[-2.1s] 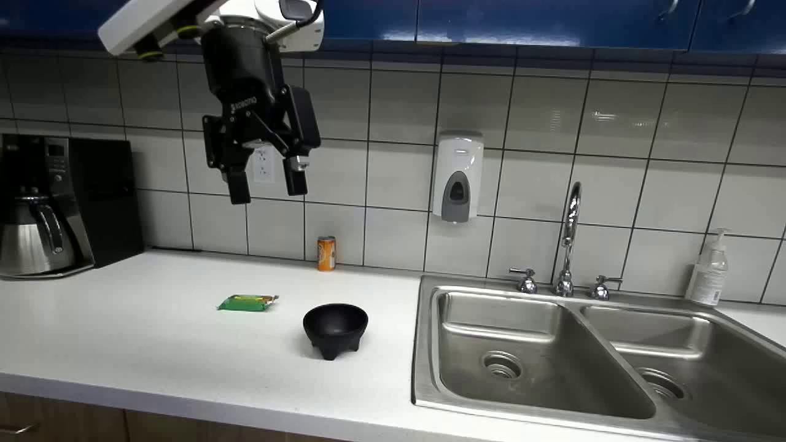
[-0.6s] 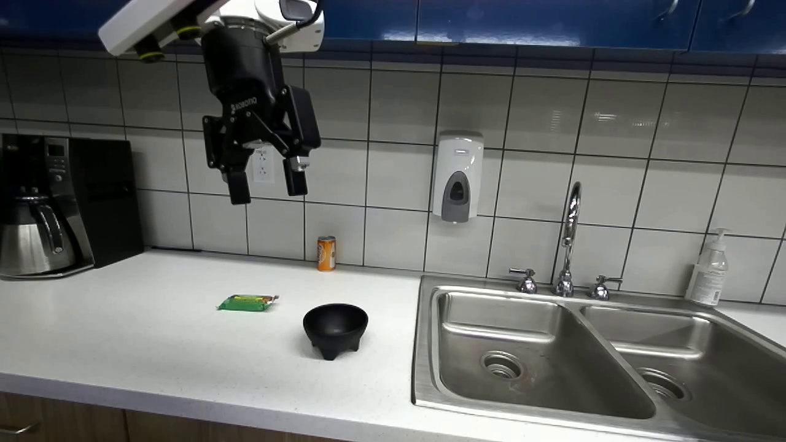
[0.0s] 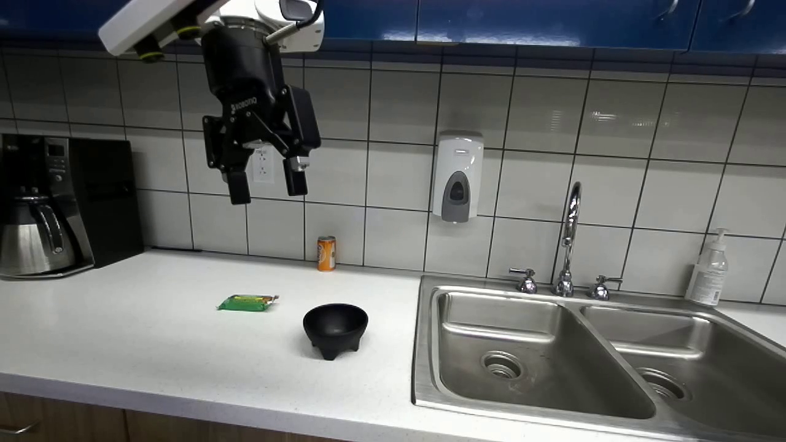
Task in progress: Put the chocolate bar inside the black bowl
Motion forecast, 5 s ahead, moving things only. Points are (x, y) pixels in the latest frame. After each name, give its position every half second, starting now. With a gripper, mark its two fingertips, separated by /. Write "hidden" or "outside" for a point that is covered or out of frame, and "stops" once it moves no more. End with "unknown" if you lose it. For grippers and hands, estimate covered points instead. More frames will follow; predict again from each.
gripper: (299, 194)/(243, 203) (297, 196)/(241, 205) (281, 215)/(228, 224) (267, 241)/(220, 248) (270, 258)/(229, 262) (274, 265)/(240, 266) (275, 267)/(247, 266) (261, 274)/(239, 270) (260, 281)/(242, 275) (264, 288)/(249, 281) (259, 294)/(248, 285)

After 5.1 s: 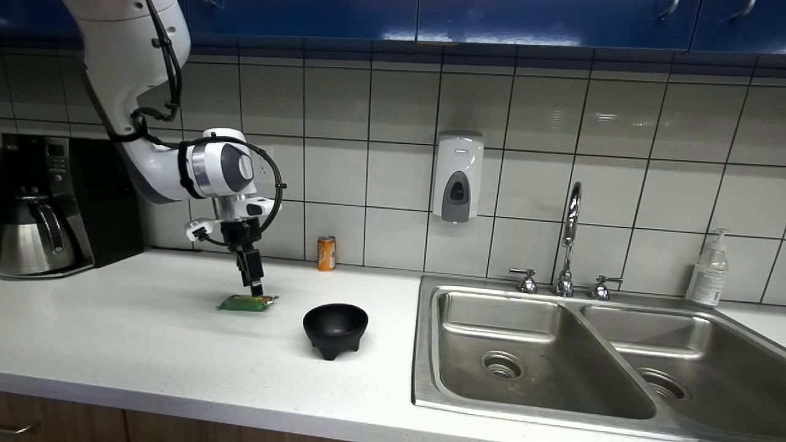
green chocolate bar: (247, 303) (247, 303) (247, 303) (247, 303) (247, 303) (247, 303) (247, 303) (248, 301) (249, 298) (262, 291) (275, 284)
gripper: (259, 295)/(248, 286) (260, 300)/(251, 290) (252, 302)/(247, 290) (252, 303)/(248, 290) (252, 303)/(248, 290) (253, 305)/(249, 293) (252, 311)/(248, 297) (251, 308)/(249, 301) (254, 305)/(253, 298) (271, 294)/(269, 287) (286, 290)/(284, 284)

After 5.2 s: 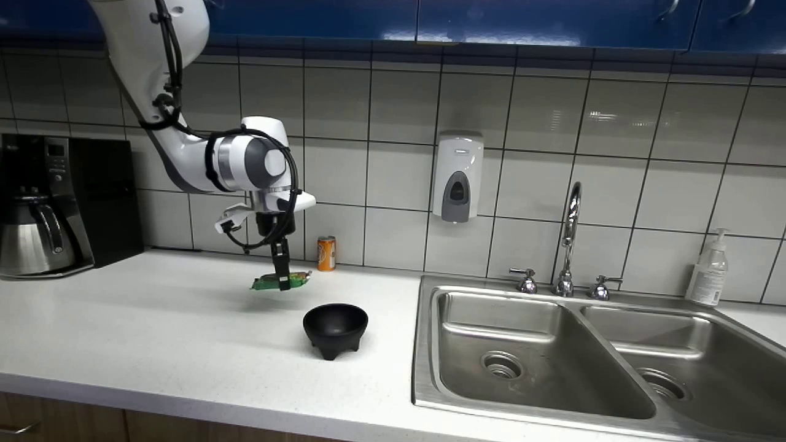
green chocolate bar: (280, 281) (293, 283) (306, 285) (318, 290) (323, 305) (319, 316) stops
gripper: (286, 290)/(284, 283) (288, 292)/(287, 285) (307, 291)/(307, 283) (324, 301)/(325, 293) (326, 317)/(328, 309) (319, 326)/(322, 315) (318, 317)/(322, 299) (315, 294)/(314, 277) (301, 295)/(294, 278) (293, 289)/(283, 275) (269, 282)/(254, 269)

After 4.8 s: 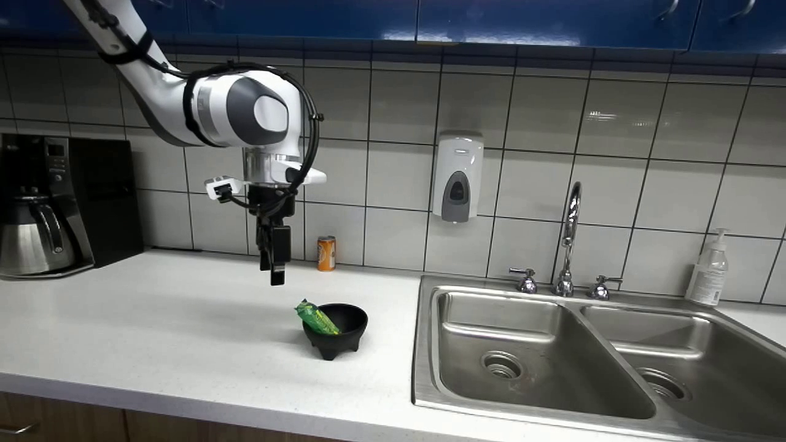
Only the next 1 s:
gripper: (279, 285)/(266, 271) (256, 278)/(240, 264) (246, 273)/(230, 260)

